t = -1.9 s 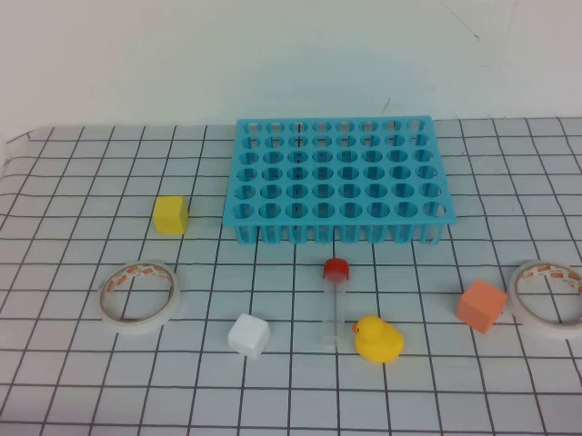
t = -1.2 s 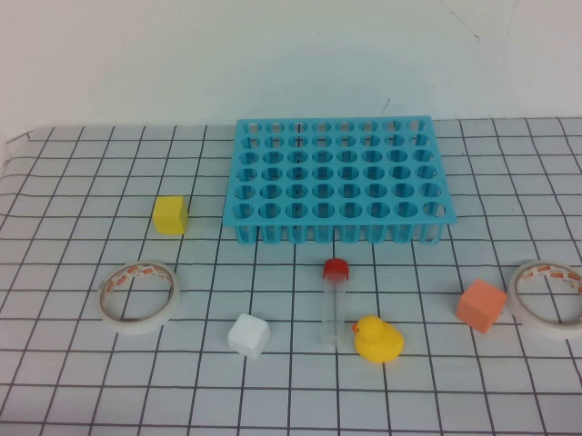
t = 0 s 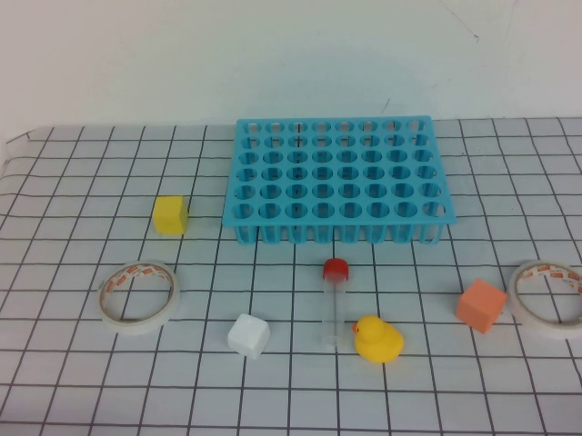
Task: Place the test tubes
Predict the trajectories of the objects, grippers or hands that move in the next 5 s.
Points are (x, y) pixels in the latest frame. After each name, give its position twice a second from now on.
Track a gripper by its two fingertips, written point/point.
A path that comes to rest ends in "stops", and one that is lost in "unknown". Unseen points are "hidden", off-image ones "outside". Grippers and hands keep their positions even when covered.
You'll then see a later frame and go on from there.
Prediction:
clear test tube with red cap: (335, 302) (335, 302) (335, 302) (335, 302) (335, 302) (335, 302) (335, 302) (335, 302) (335, 302) (325, 303) (274, 306)
white cube: (248, 335) (248, 335) (248, 335) (248, 335) (248, 335) (248, 335) (248, 335) (248, 335) (248, 335) (246, 336) (235, 338)
right gripper: outside outside outside outside outside outside outside (386, 270)/(399, 282) (340, 277)/(359, 302) (298, 273)/(315, 315) (281, 264)/(299, 303)

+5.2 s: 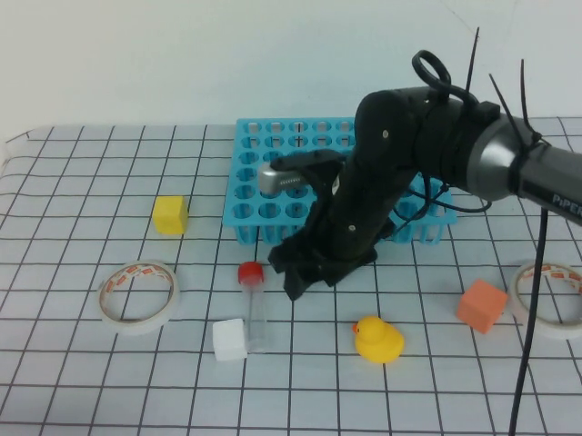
clear test tube with red cap: (254, 307) (256, 307) (267, 307) (271, 300) (250, 256) (154, 237) (126, 302) (99, 304) (74, 315) (50, 328) (29, 342)
left gripper: outside outside outside outside outside outside outside (0, 309)/(33, 323) (0, 303)/(27, 311) (0, 295)/(20, 294) (0, 290)/(15, 283)
right gripper: (274, 261)/(293, 298) (229, 268)/(246, 300) (236, 303)/(260, 326) (251, 313)/(280, 330) (246, 283)/(269, 299) (174, 286)/(187, 340) (143, 349)/(158, 428) (104, 343)/(139, 433) (81, 336)/(99, 415) (62, 329)/(54, 391) (46, 326)/(17, 374)

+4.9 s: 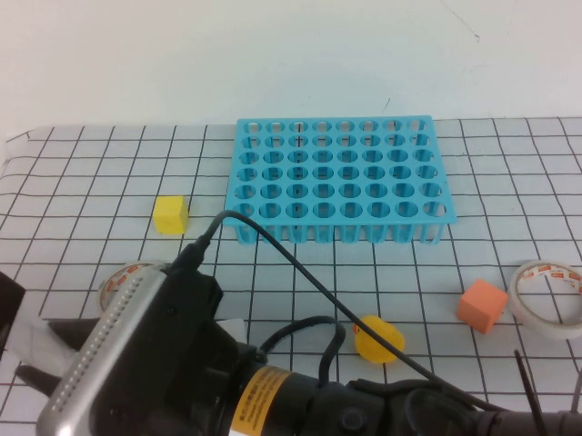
clear test tube with red cap: (30, 339) (23, 352) (15, 343) (41, 299) (130, 229) (219, 159) (236, 143) (235, 139) (234, 136) stops
left gripper: (0, 289)/(15, 282) (0, 293)/(16, 287) (0, 296)/(20, 291) outside outside (229, 91)/(270, 103) (226, 92)/(264, 100) (221, 93)/(256, 97) (216, 94)/(248, 94) (222, 93)/(251, 97) (224, 90)/(252, 96)
right gripper: (47, 323)/(18, 372) (42, 337)/(13, 386) (69, 330)/(37, 404) (105, 316)/(69, 428) outside outside outside outside outside outside outside

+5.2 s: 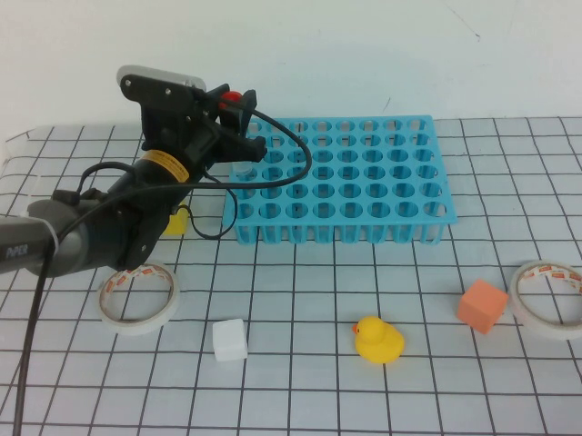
clear test tube with red cap: (236, 133) (242, 139) (244, 149) (246, 164) (246, 170) stops
left gripper: (224, 89)/(252, 94) (228, 95)/(255, 101) (232, 105)/(259, 111) (230, 113)/(263, 121) outside outside outside outside outside outside outside

